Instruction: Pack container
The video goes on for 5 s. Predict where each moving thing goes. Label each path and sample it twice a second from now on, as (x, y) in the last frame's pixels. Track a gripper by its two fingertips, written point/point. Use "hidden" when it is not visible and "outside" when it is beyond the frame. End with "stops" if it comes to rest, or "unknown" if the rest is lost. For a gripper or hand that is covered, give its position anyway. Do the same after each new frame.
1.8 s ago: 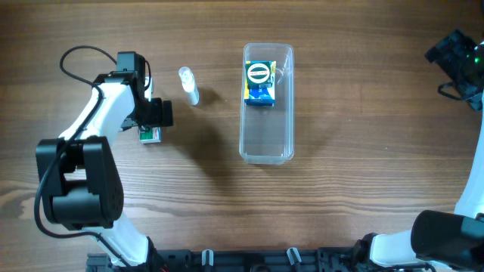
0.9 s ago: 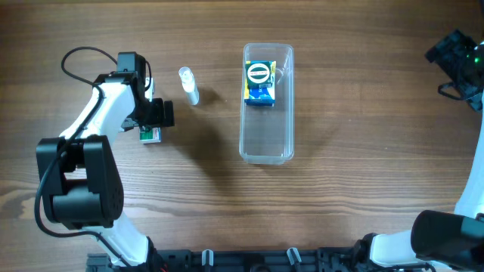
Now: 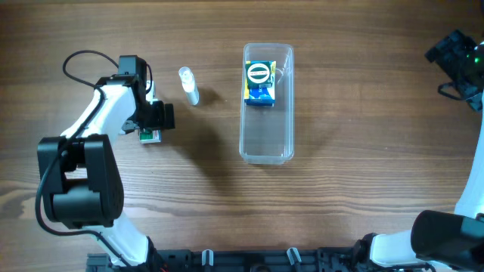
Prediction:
white and green carton: (150, 123) (150, 123) (150, 123) (150, 123) (148, 119) (145, 105) (177, 100) (255, 117) (270, 124) (271, 134) (271, 137)
robot's left gripper: (136, 129)/(170, 126) (136, 128)/(170, 125) (135, 128)/(169, 126) (141, 127)/(162, 125) (144, 126)/(160, 125) (134, 108)/(151, 105) (173, 105)/(191, 102) (265, 118)/(280, 120) (270, 126)/(284, 127) (267, 128)/(284, 129) (265, 116)/(289, 120)

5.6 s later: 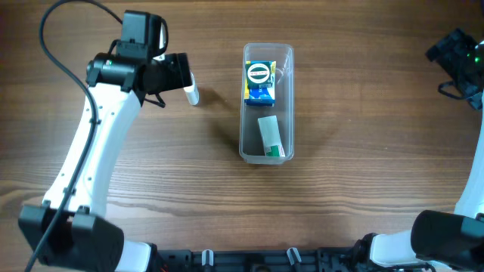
small white bottle: (189, 86) (189, 86) (189, 86) (189, 86) (189, 86) (189, 86) (189, 86) (189, 86) (209, 86) (228, 86) (250, 111)
robot's left gripper: (154, 78)/(186, 73) (165, 73)/(192, 70) (177, 71)/(209, 71) (167, 81)/(196, 78) (177, 90)/(204, 88) (182, 88)/(203, 87) (186, 88)/(198, 87) (186, 88)/(196, 87) (184, 80)/(195, 79) (223, 83)/(235, 85) (248, 111)/(261, 114)

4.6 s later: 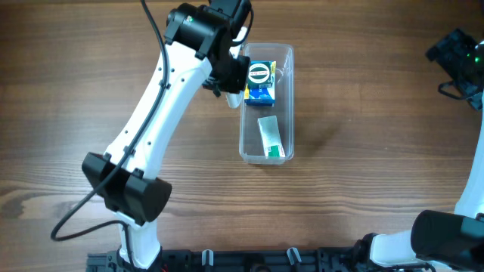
small white bottle: (232, 86) (254, 117) (256, 134) (255, 137) (252, 139) (249, 142) (249, 142) hidden hidden hidden hidden
robot's left gripper: (227, 86)/(238, 88) (252, 115)/(265, 118) (255, 129)/(267, 130) (250, 133)/(261, 134) (249, 132)/(264, 132) (246, 113)/(268, 114) (221, 134)/(259, 138) (232, 163)/(269, 169) (232, 153)/(265, 155) (236, 154)/(263, 156) (239, 154)/(259, 155)

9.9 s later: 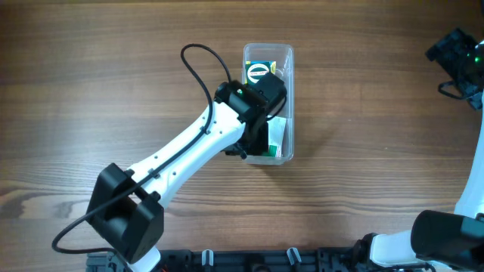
robot's left gripper: (241, 151)/(253, 152) (242, 144)/(254, 145) (239, 142)/(259, 143) (202, 139)/(248, 144) (163, 160)/(212, 169) (182, 132)/(221, 155) (165, 140)/(201, 167) (149, 137)/(189, 155) (142, 141)/(181, 153) stops
robot's right gripper: (438, 54)/(469, 88) (438, 54)/(469, 88) (438, 54)/(469, 88) (438, 54)/(469, 88) (438, 54)/(469, 88) (438, 54)/(469, 88) (438, 54)/(469, 88) (438, 54)/(469, 88) (438, 54)/(469, 88) (438, 54)/(469, 88) (423, 62)/(458, 96)

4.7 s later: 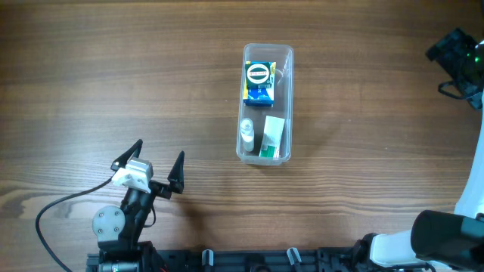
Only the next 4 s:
robot's right gripper: (438, 54)/(469, 88) (400, 114)/(437, 142) (369, 123)/(402, 129) (339, 136)/(378, 130) (335, 144)/(374, 137) (339, 143)/(380, 137) stops

